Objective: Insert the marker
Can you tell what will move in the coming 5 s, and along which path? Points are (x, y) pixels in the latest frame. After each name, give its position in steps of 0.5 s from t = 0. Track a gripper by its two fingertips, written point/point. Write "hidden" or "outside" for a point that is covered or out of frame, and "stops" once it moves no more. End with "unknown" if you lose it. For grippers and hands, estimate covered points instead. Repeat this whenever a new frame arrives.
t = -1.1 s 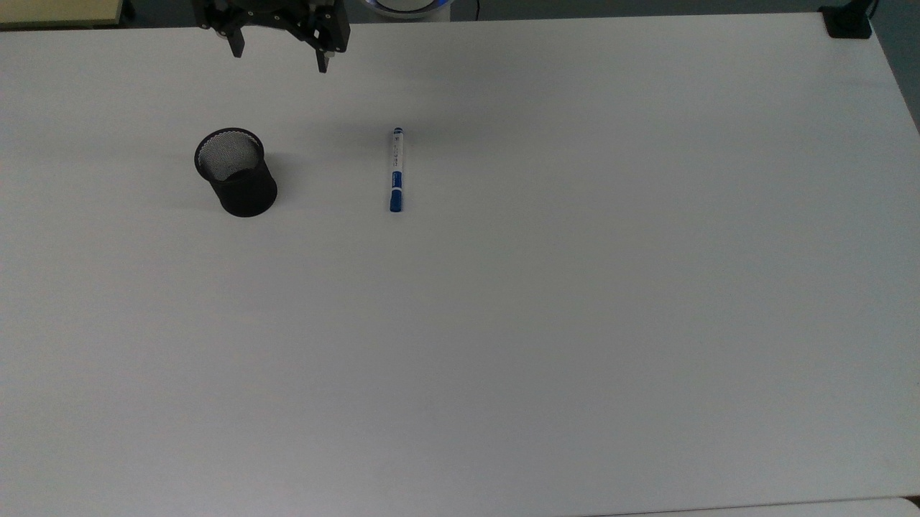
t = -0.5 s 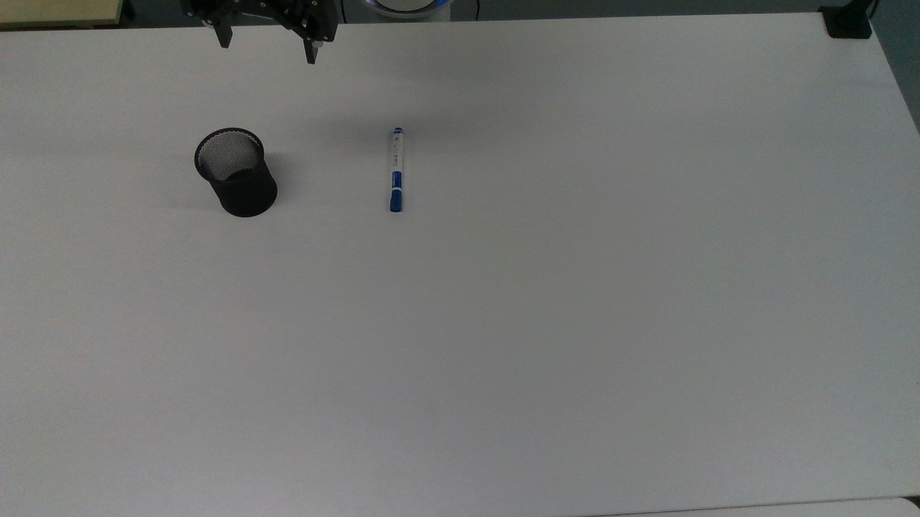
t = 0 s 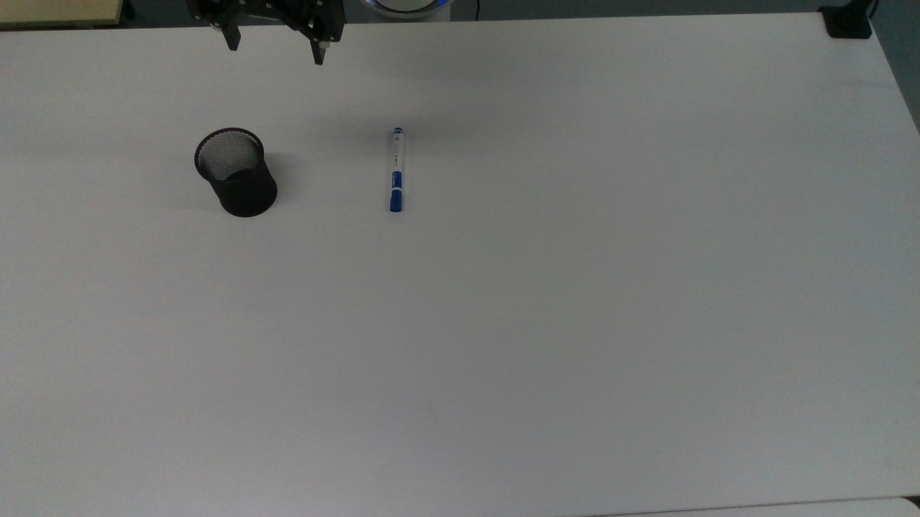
blue and white marker: (397, 169) (397, 169) (397, 169) (397, 169) (397, 169) (397, 169) (385, 161) (333, 140) (183, 147) (170, 152) (203, 149)
gripper: (240, 47)/(317, 59) (244, 51)/(321, 64) (300, 113)/(371, 120) (366, 162)/(419, 163) (379, 204)/(415, 205) (388, 207)/(400, 208) (386, 196)/(399, 197) (325, 161)/(341, 164) (150, 156)/(166, 162) (134, 164)/(149, 170) (186, 159)/(200, 164)

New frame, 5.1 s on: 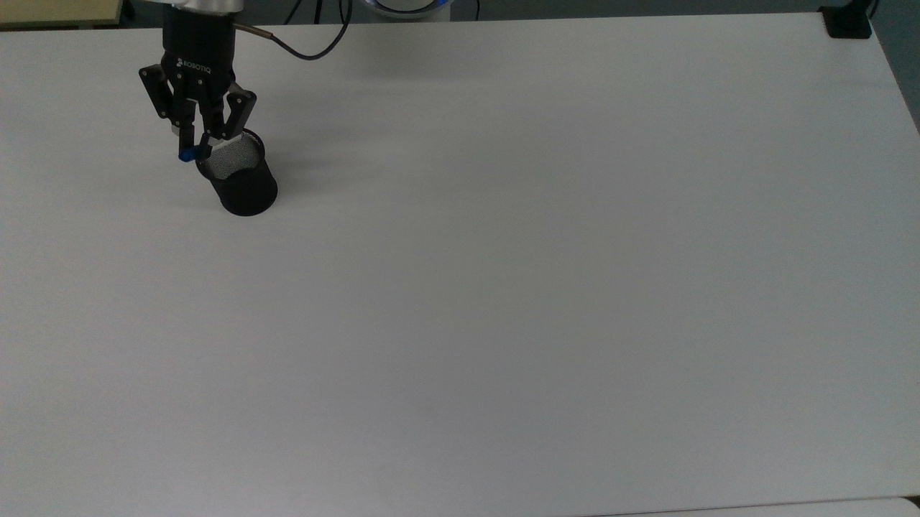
blue and white marker: (210, 148) (207, 148) (204, 151) (213, 167) (222, 170) stops
gripper: (187, 160)/(202, 164) (182, 159)/(196, 163) (178, 159)/(193, 164) (184, 164)/(201, 169) (163, 152)/(218, 168) (156, 142)/(221, 162) (160, 139)/(224, 159) (155, 103)/(219, 126) (233, 13)/(306, 26) (252, 10)/(330, 20) (247, 42)/(324, 52)

